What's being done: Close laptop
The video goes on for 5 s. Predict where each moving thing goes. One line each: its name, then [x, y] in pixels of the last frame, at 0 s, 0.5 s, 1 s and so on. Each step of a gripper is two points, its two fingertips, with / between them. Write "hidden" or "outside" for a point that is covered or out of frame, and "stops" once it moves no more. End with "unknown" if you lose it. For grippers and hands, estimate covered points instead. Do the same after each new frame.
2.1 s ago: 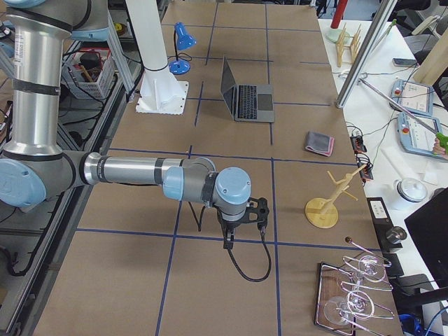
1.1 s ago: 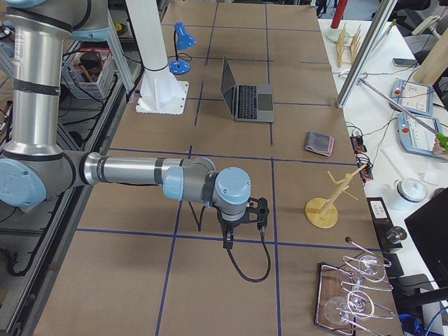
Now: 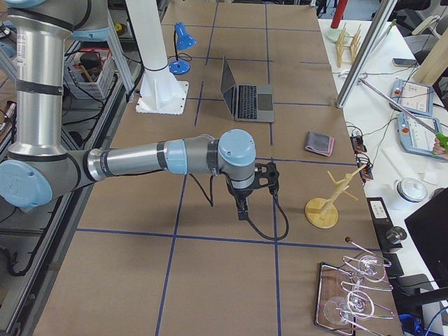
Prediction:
robot's left gripper: outside outside [241, 11]/[244, 15] [226, 32]/[228, 35] [213, 47]/[213, 48] [209, 60]/[209, 60] [212, 68]/[212, 68] [217, 68]/[217, 68] [234, 68]/[234, 68] [248, 70]/[248, 70] [253, 73]/[253, 73]
robot's right gripper: [241, 189]/[244, 215] [246, 165]/[245, 190] [249, 113]/[245, 134] [232, 83]/[229, 95] [210, 74]/[210, 75] [205, 77]/[205, 77] [217, 81]/[217, 81] [229, 81]/[229, 81] [241, 84]/[241, 84] [249, 88]/[249, 88] [264, 97]/[264, 97]

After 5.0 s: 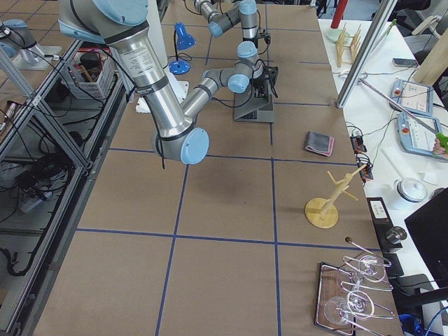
robot's left gripper: [253, 73]/[253, 73] [261, 80]/[261, 80] [265, 85]/[265, 85] [266, 88]/[266, 88] [265, 89]/[265, 90] [264, 89]/[264, 90] [268, 76]/[270, 80] [269, 51]/[271, 56] [268, 27]/[267, 32] [264, 7]/[262, 12] outside/[255, 2]
robot's right gripper: [264, 97]/[264, 97] [267, 99]/[267, 99] [268, 102]/[268, 102] [272, 101]/[272, 101] [276, 98]/[276, 98] [279, 95]/[279, 95] [280, 98]/[277, 107] [265, 123]/[264, 139] [248, 164]/[252, 182] [241, 196]/[246, 219] [238, 204]/[243, 227]

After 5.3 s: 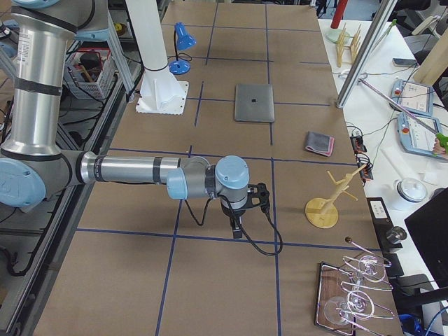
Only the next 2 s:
robot's right gripper: [233, 209]/[237, 233] [230, 214]/[230, 239] [231, 208]/[228, 234] [230, 212]/[228, 238] [230, 213]/[227, 239]

